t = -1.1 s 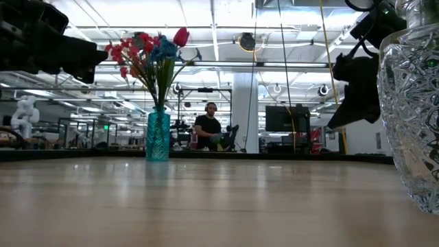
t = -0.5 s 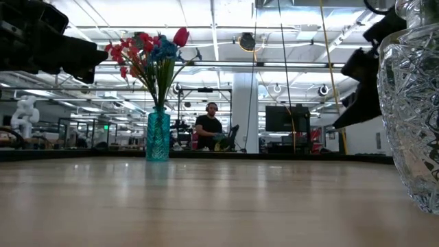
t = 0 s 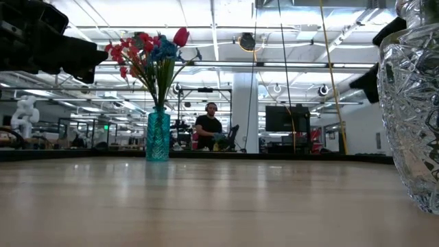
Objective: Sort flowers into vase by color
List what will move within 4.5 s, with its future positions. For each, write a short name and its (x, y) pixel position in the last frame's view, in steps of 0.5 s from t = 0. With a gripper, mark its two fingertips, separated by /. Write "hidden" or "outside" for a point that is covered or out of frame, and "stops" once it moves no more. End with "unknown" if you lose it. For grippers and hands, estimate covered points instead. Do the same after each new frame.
robot's right gripper: (348, 102)/(348, 102) (353, 66)/(353, 66) (358, 60)/(358, 60) (355, 78)/(355, 78) stops

